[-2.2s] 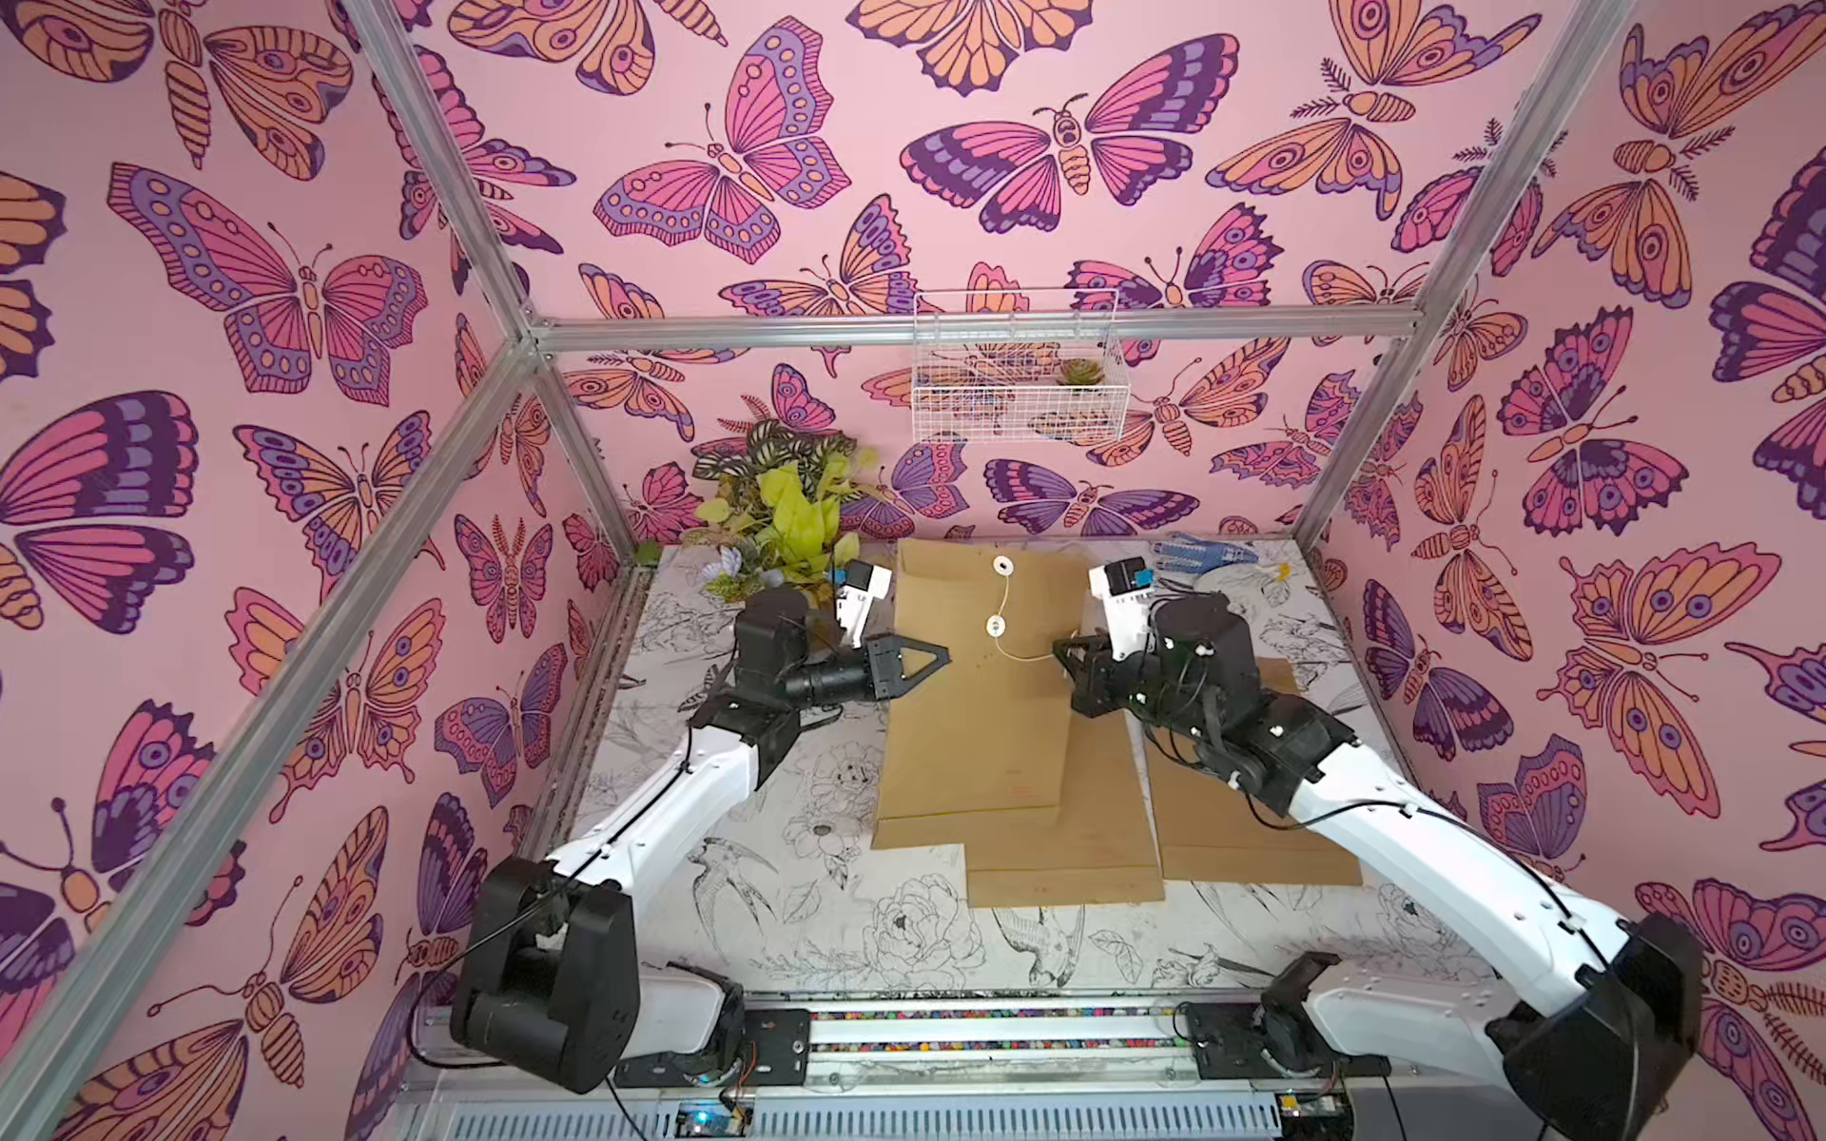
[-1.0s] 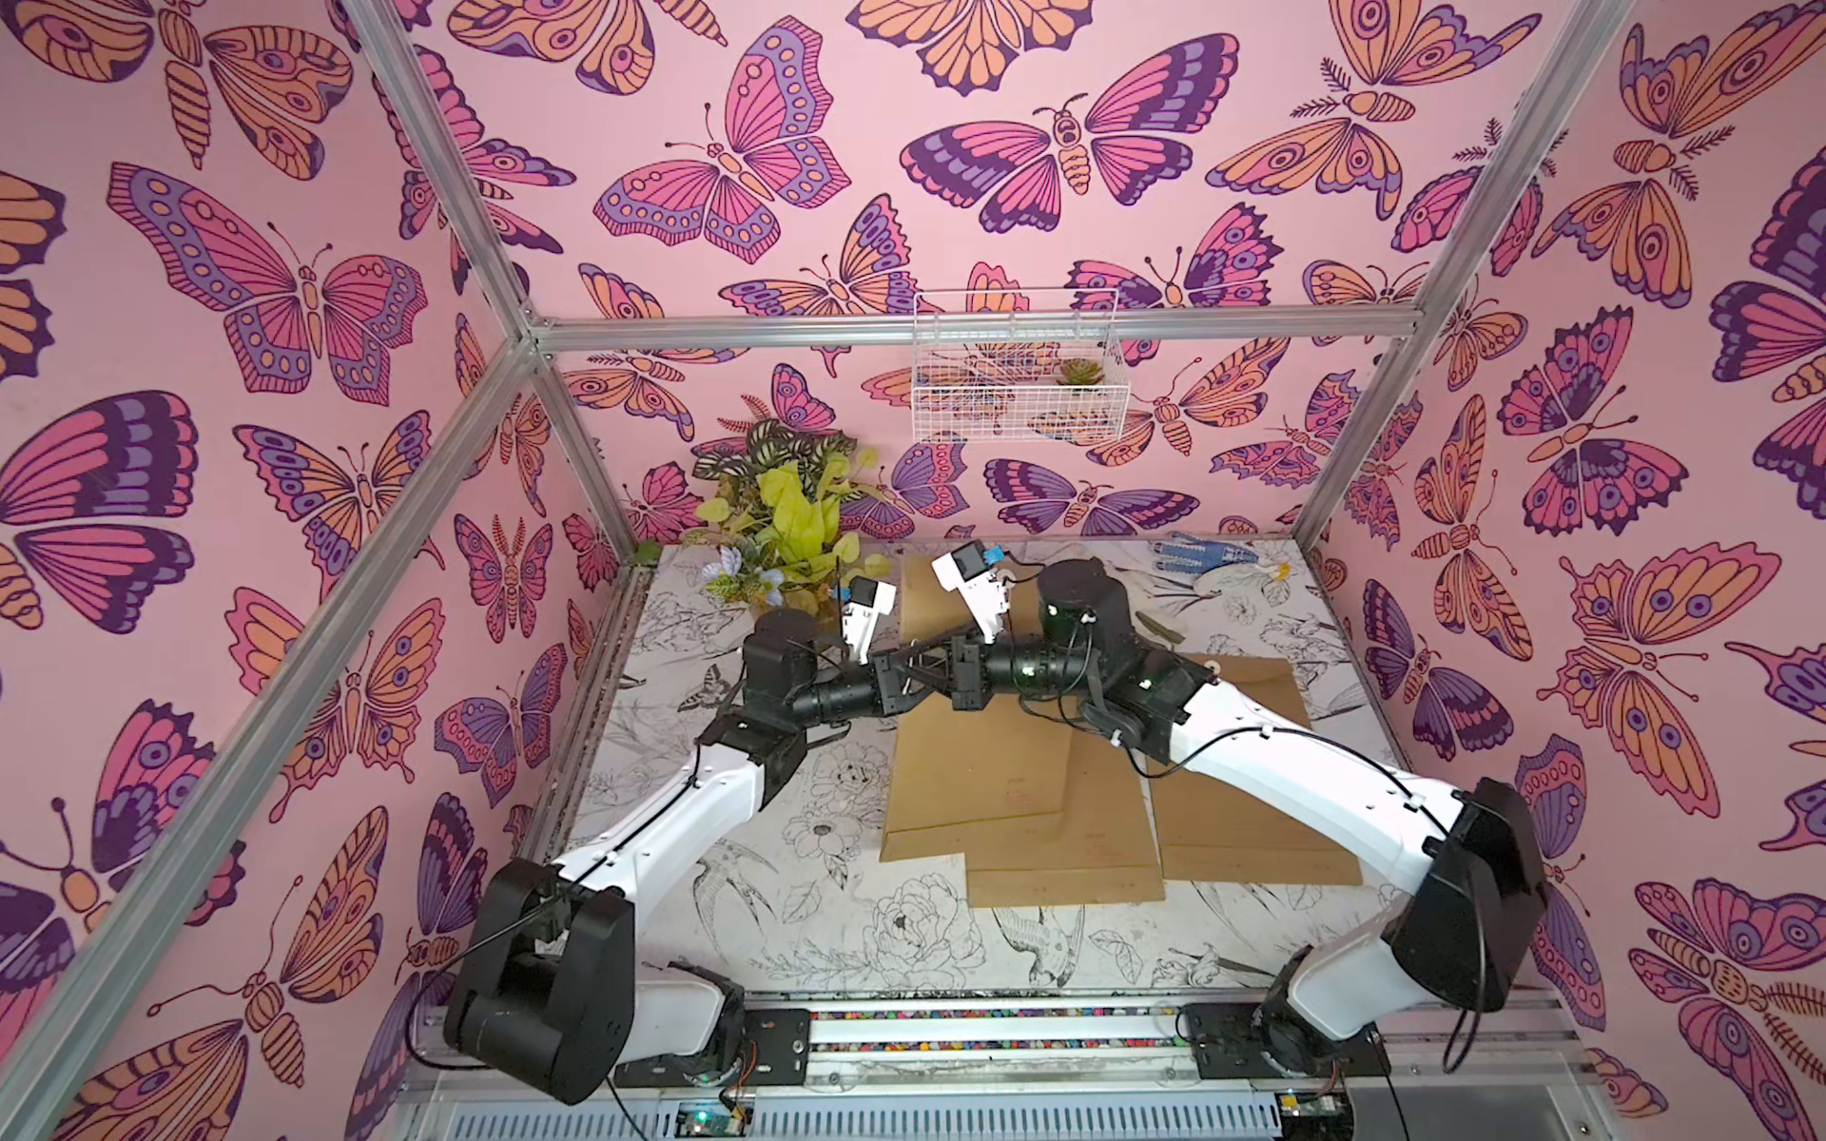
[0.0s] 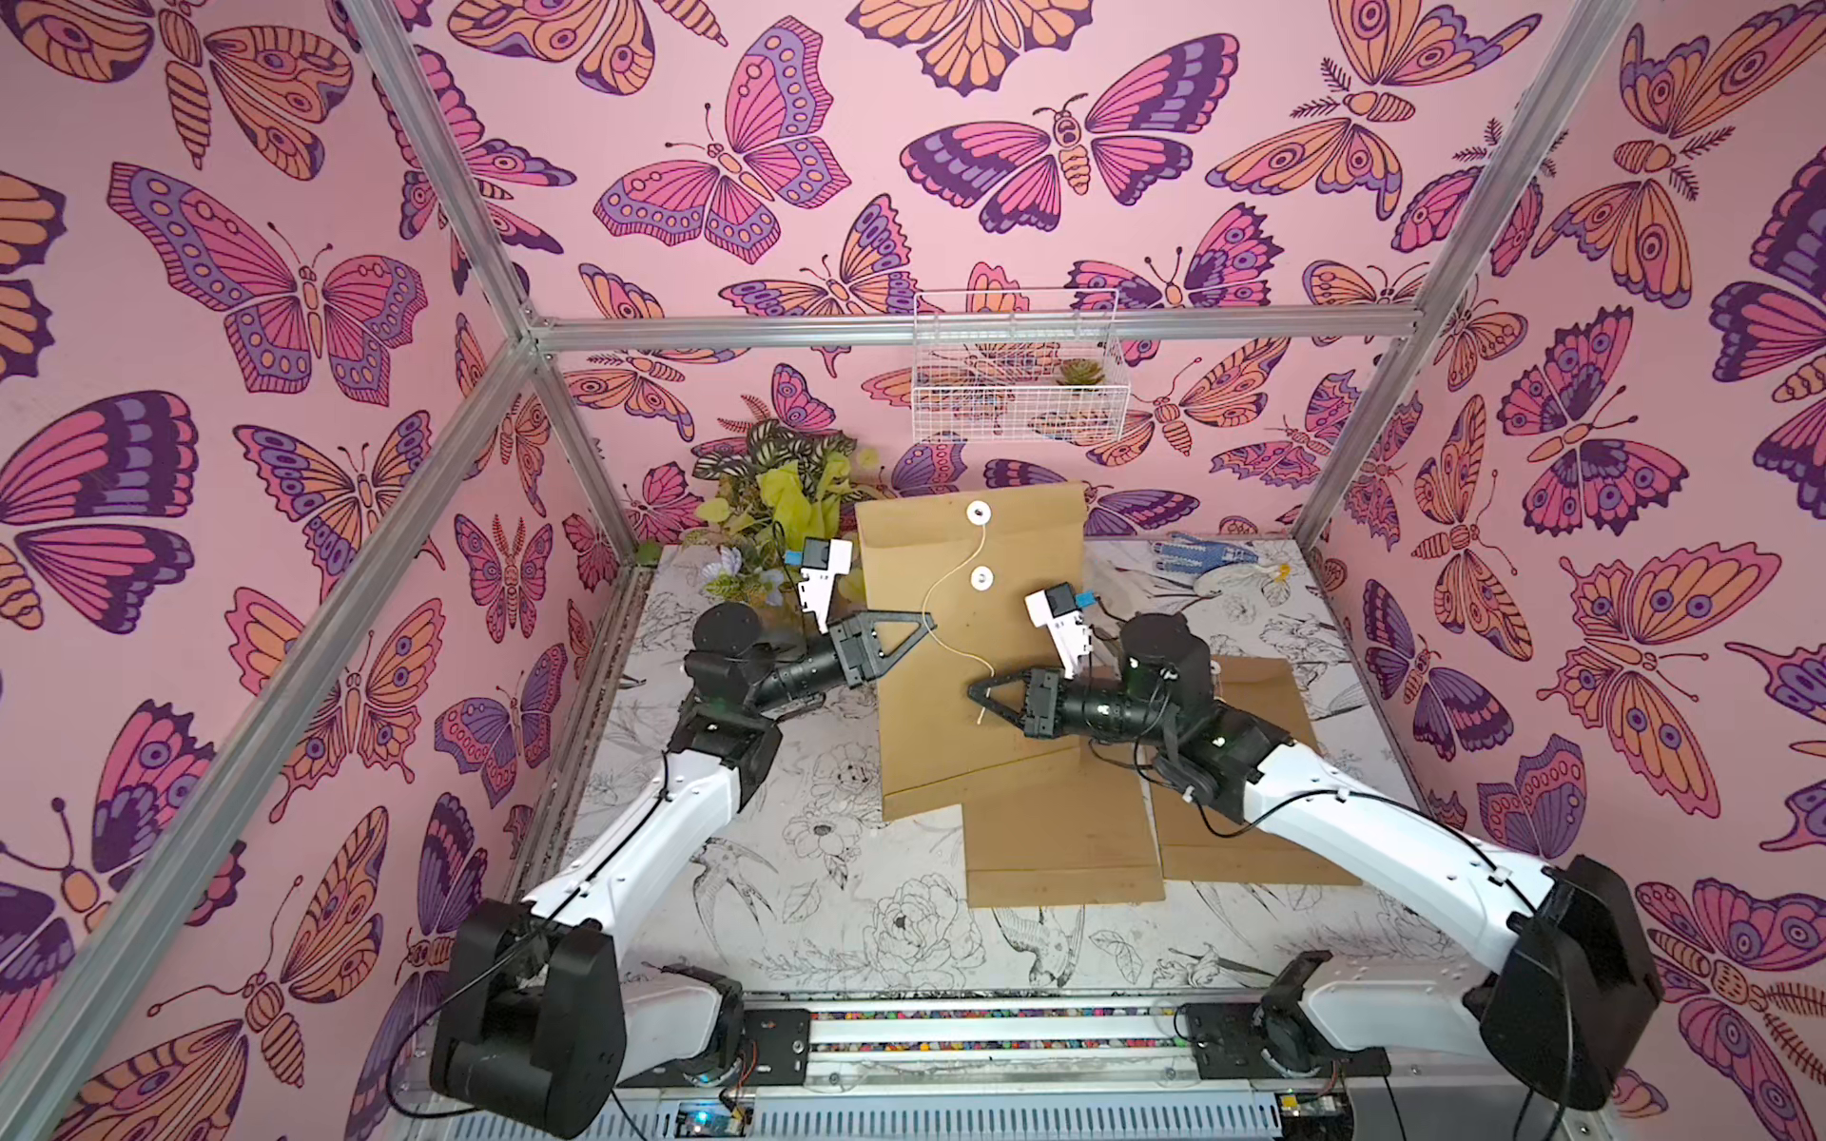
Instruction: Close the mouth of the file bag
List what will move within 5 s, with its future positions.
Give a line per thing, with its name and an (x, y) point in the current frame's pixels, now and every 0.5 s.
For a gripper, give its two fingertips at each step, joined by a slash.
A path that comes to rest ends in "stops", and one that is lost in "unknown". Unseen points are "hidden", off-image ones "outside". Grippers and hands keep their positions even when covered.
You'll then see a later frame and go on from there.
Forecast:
brown string-tie file bag: (976, 645) (976, 636) (976, 628) (976, 628) (976, 628) (969, 659) (972, 693) (979, 713) (984, 730) stops
robot's left gripper: (931, 620)/(931, 620) (926, 619)/(926, 619) (932, 628)/(933, 629) (935, 633)/(935, 633) (934, 634)/(934, 634) (934, 651)/(934, 651) (932, 674)/(933, 674) (932, 687)/(933, 687) (946, 709)/(947, 709) stops
robot's right gripper: (969, 687)/(969, 687) (986, 690)/(986, 690) (996, 696)/(996, 696) (1001, 704)/(1001, 704) (1009, 698)/(1009, 698) (1058, 676)/(1058, 676) (1110, 609)/(1110, 609) (1104, 570)/(1105, 570) (1070, 551)/(1070, 550) (1020, 556)/(1020, 556) (991, 570)/(992, 570)

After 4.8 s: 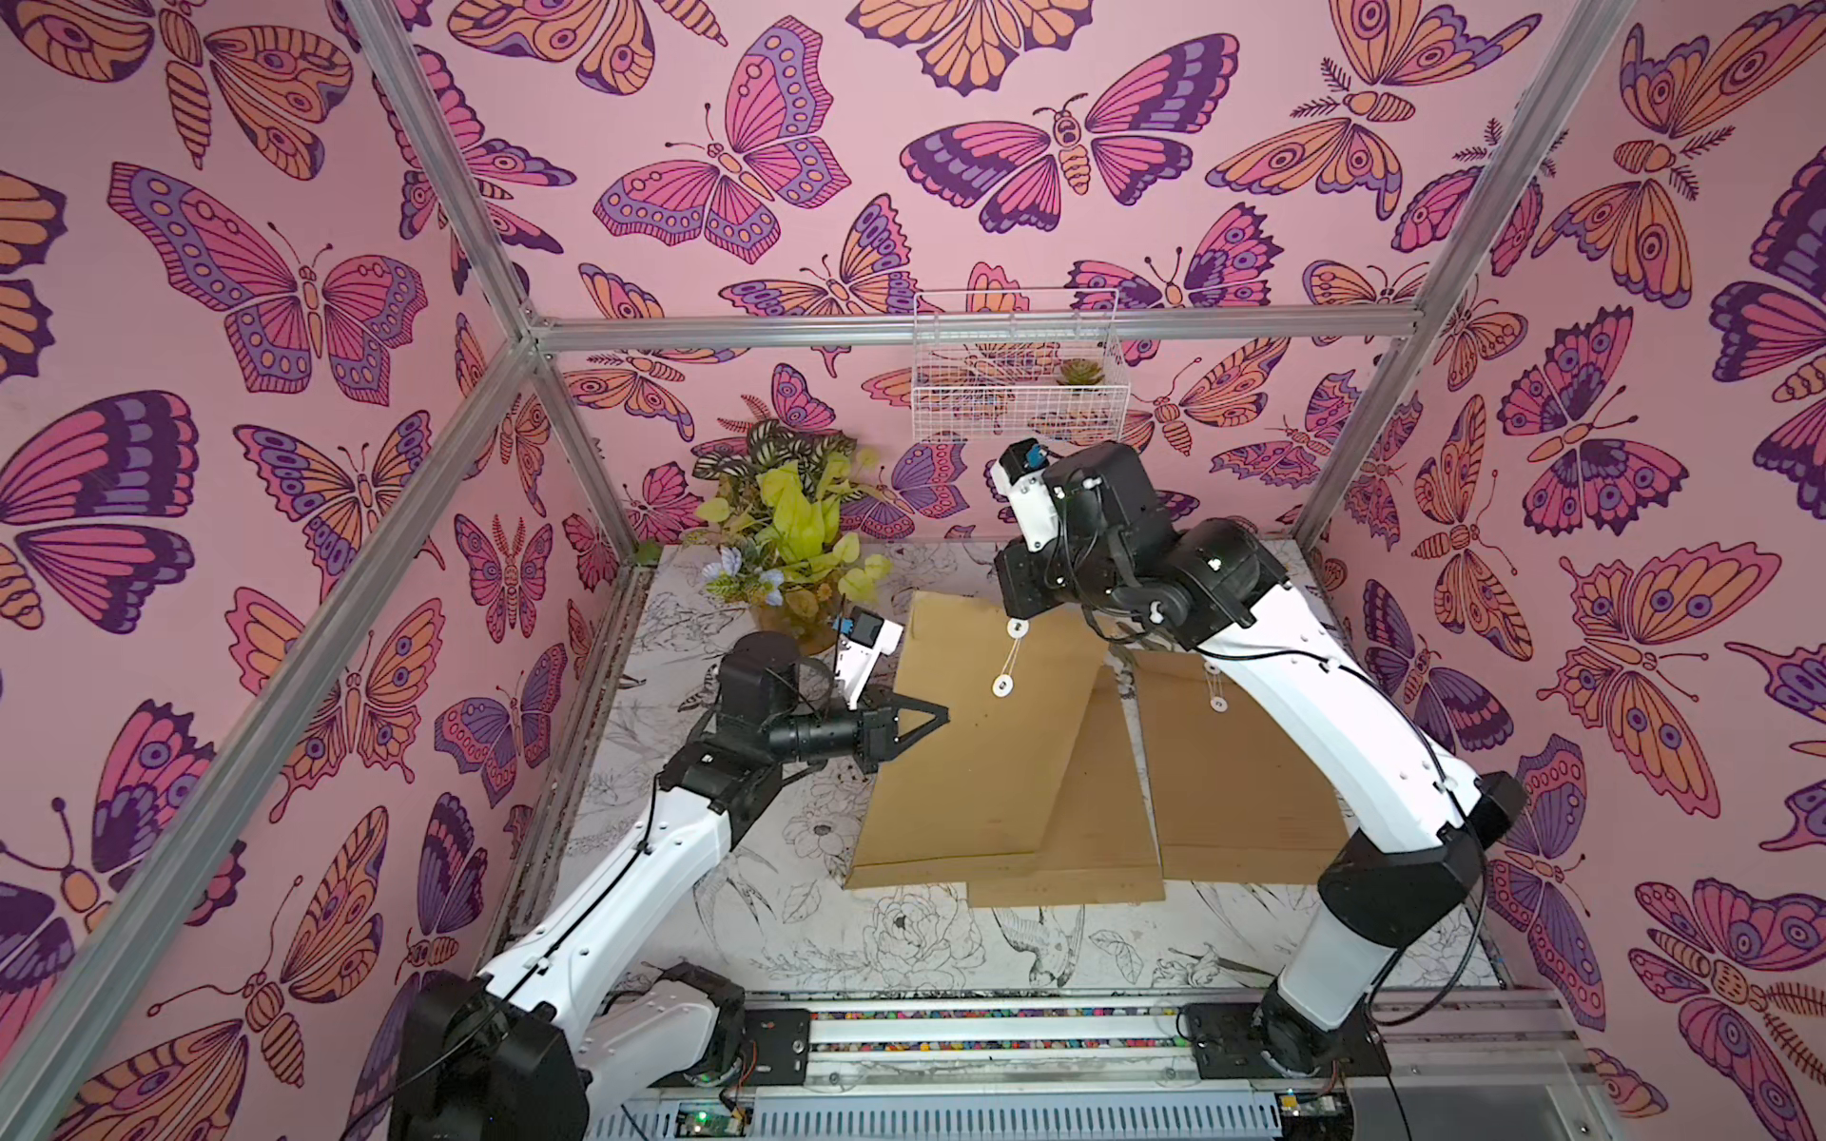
brown string-tie file bag: (979, 736) (967, 733) (964, 733) (958, 720) (954, 714) (950, 710) (950, 707) (947, 702) (946, 706) (944, 716) (944, 730)
robot's left gripper: (947, 714)/(947, 714) (939, 709)/(939, 709) (936, 706)/(937, 706) (934, 691)/(935, 691) (934, 685)/(934, 685) (933, 683)/(933, 683) (933, 682)/(933, 683) (933, 679)/(934, 679) (931, 680)/(931, 680) (933, 695)/(933, 695) (935, 707)/(935, 708)
robot's right gripper: (997, 563)/(998, 563) (1003, 572)/(1003, 572) (977, 597)/(977, 597) (992, 648)/(993, 648) (960, 679)/(960, 679) (975, 678)/(975, 678) (987, 671)/(987, 671) (991, 670)/(996, 670) (1008, 661)/(1008, 661) (1039, 632)/(1039, 632) (1059, 623)/(1059, 623)

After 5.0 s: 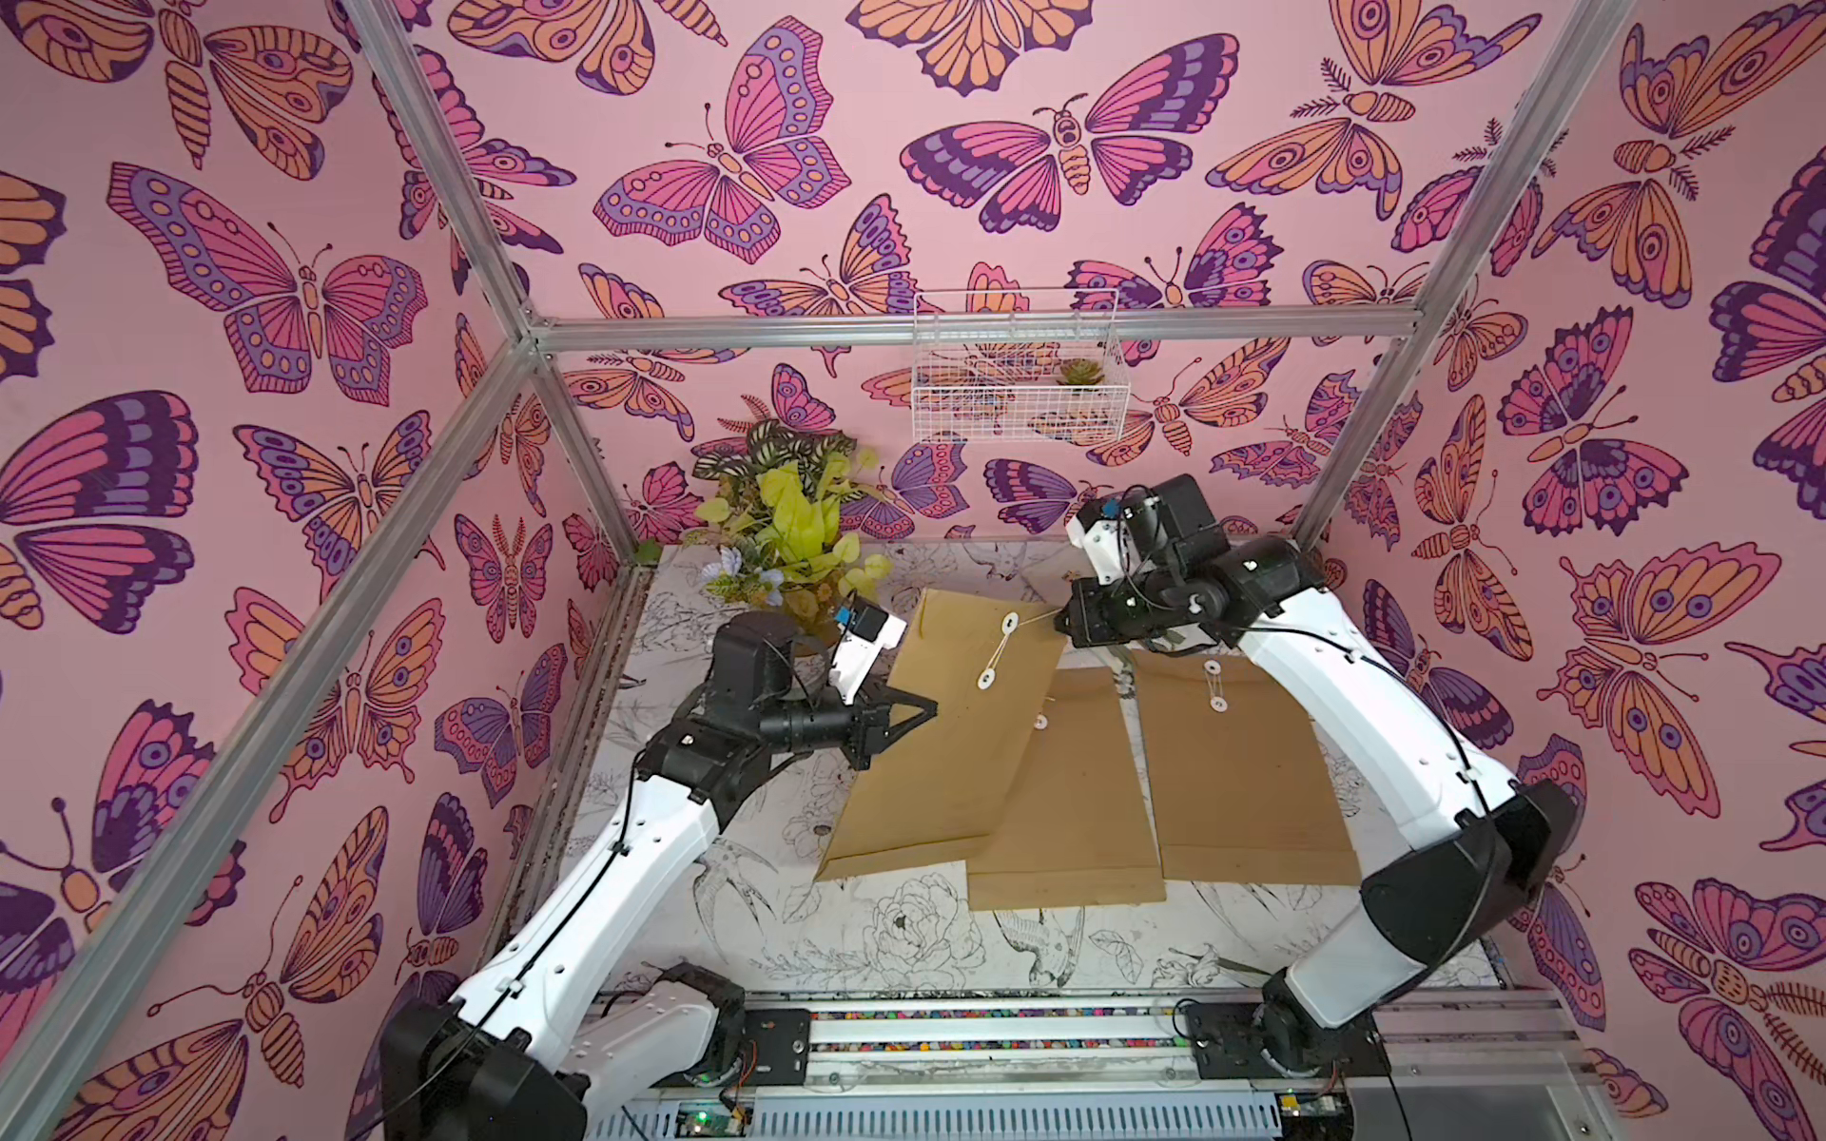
robot's right gripper: (1059, 623)/(1059, 623) (1033, 599)/(1033, 599) (1002, 602)/(1002, 602) (1015, 597)/(1016, 597) (1002, 606)/(1003, 606) (979, 654)/(979, 654) (960, 683)/(961, 683) (973, 676)/(973, 676) (983, 681)/(987, 681) (989, 677)/(990, 677) (1001, 668)/(1002, 668)

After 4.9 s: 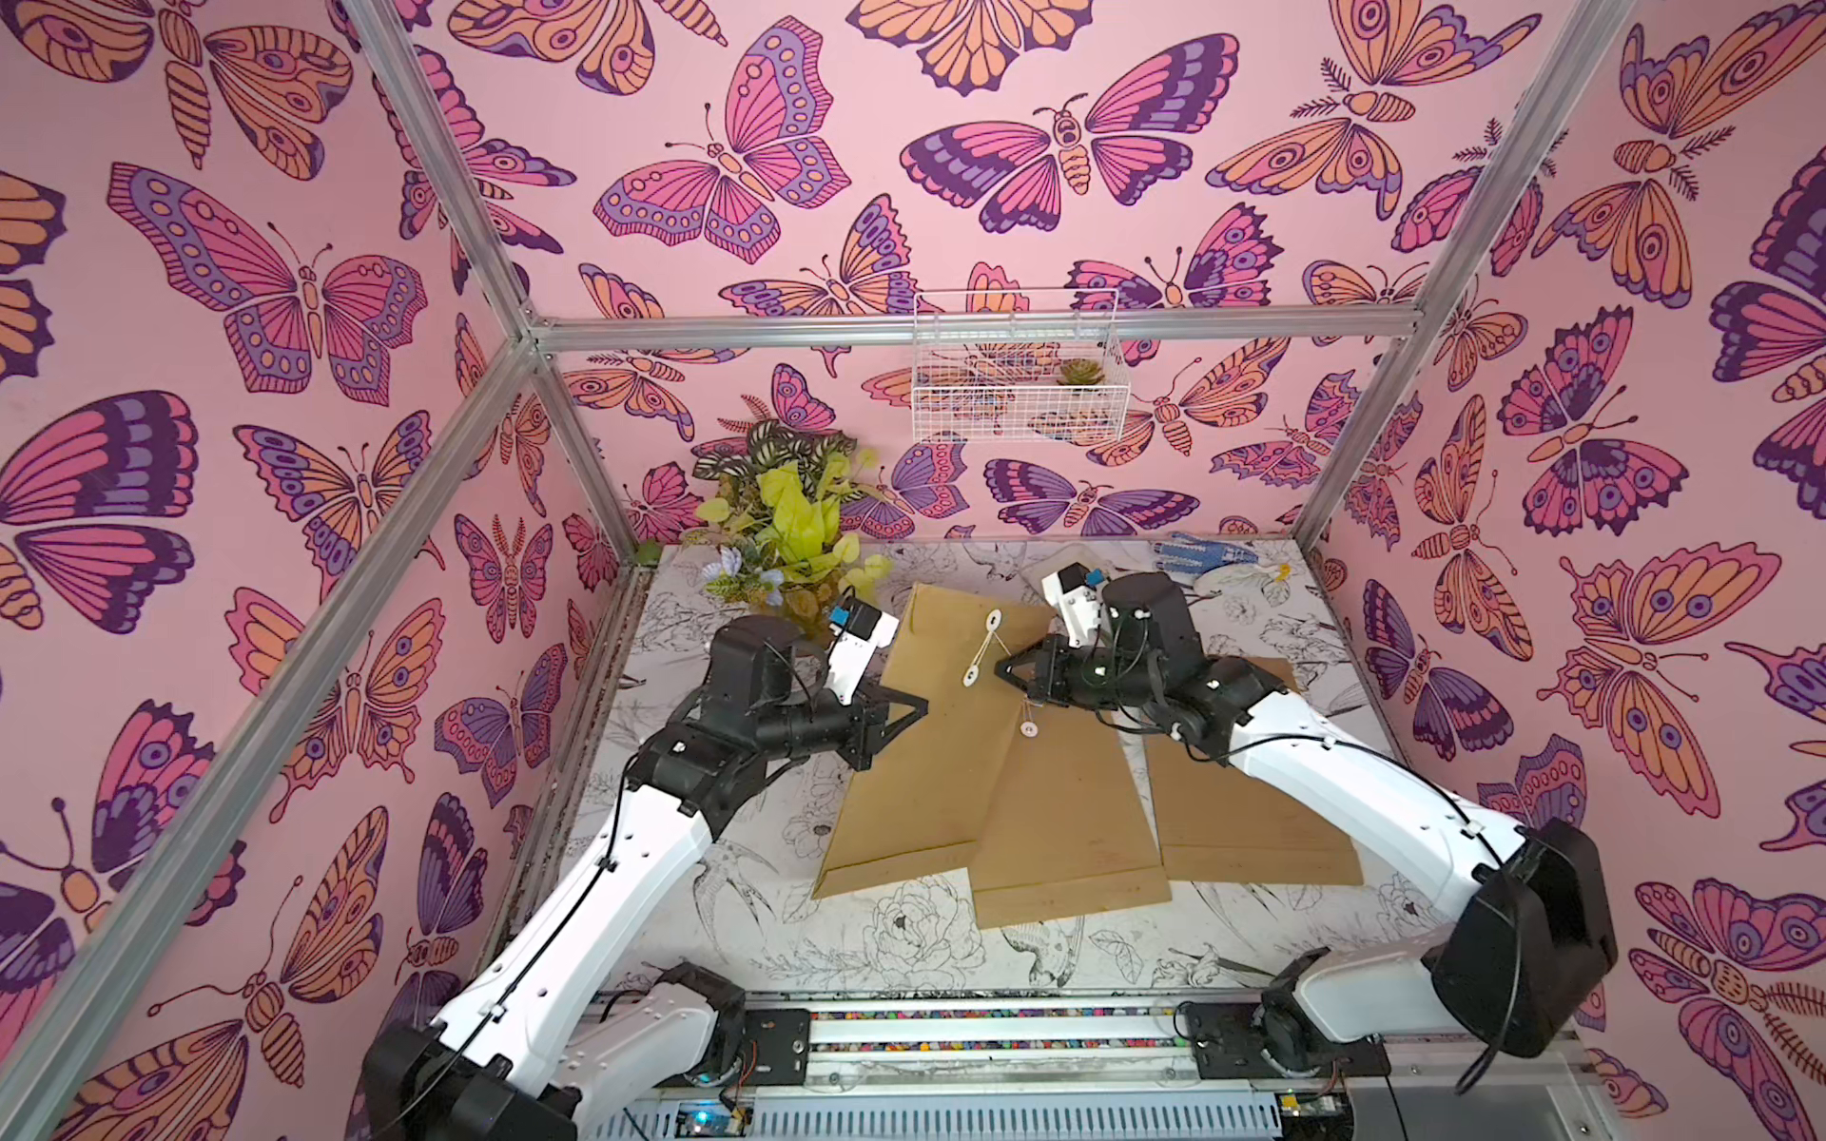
brown string-tie file bag: (933, 736) (933, 733) (933, 733) (947, 742) (959, 747) (947, 747) (904, 739) (907, 687) (941, 670) (919, 684) (874, 764)
robot's left gripper: (925, 705)/(925, 706) (926, 708)/(926, 709) (933, 709)/(933, 710) (939, 712)/(939, 712) (942, 715)/(943, 715) (938, 711)/(938, 711) (900, 682)/(900, 682) (887, 656)/(887, 656) (906, 644)/(906, 645) (876, 630)/(884, 631) (745, 698)/(782, 691)
robot's right gripper: (998, 666)/(998, 667) (1032, 658)/(1033, 658) (1036, 638)/(1036, 638) (1031, 622)/(1031, 622) (1003, 638)/(1004, 638) (976, 669)/(976, 669) (922, 700)/(939, 699) (1011, 683)/(1045, 688) (1014, 674)/(1043, 681) (1006, 661)/(1007, 662) (952, 747)/(952, 747)

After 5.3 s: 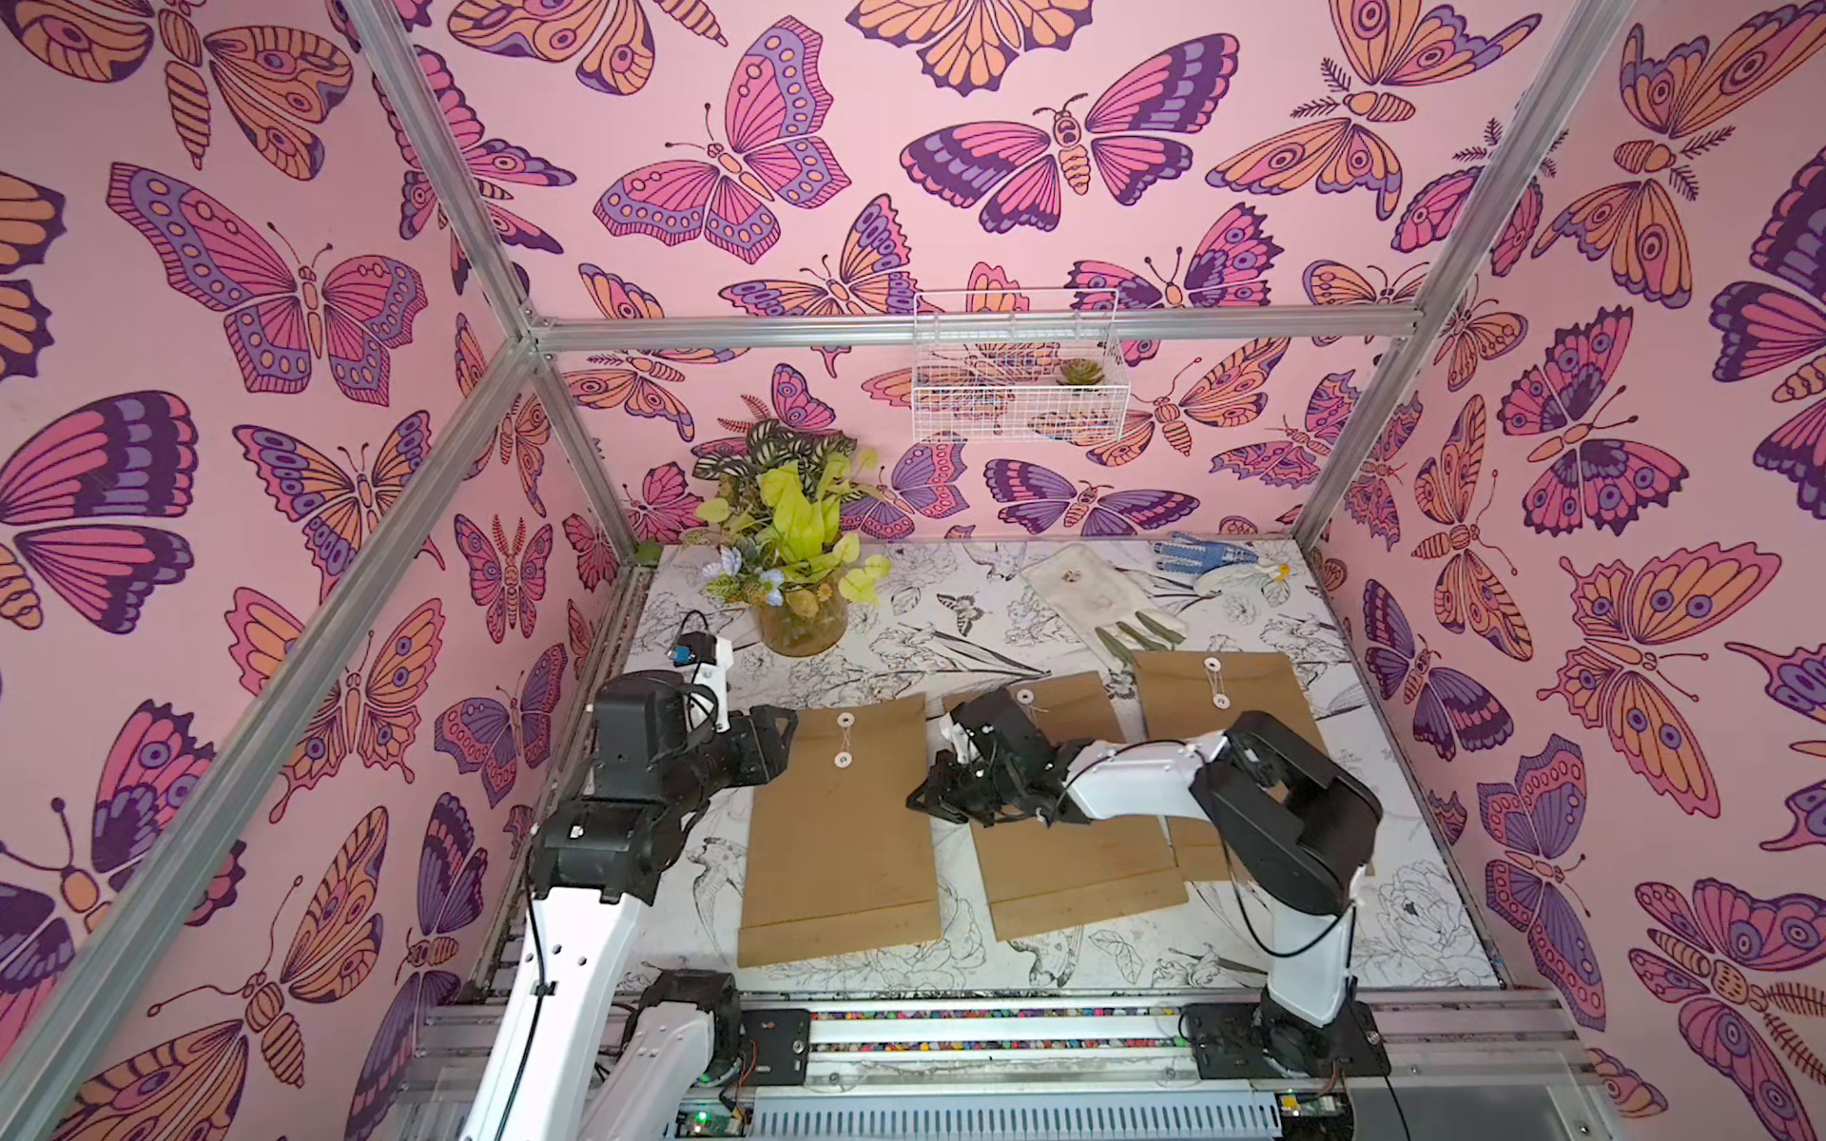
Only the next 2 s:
robot's left gripper: (755, 722)/(794, 716) (776, 741)/(819, 739) (731, 721)/(782, 718) (719, 721)/(768, 718) (706, 705)/(774, 698)
robot's right gripper: (909, 798)/(909, 798) (960, 773)/(1001, 781) (1210, 695)/(1288, 715) (1219, 691)/(1294, 708) (1213, 686)/(1285, 701)

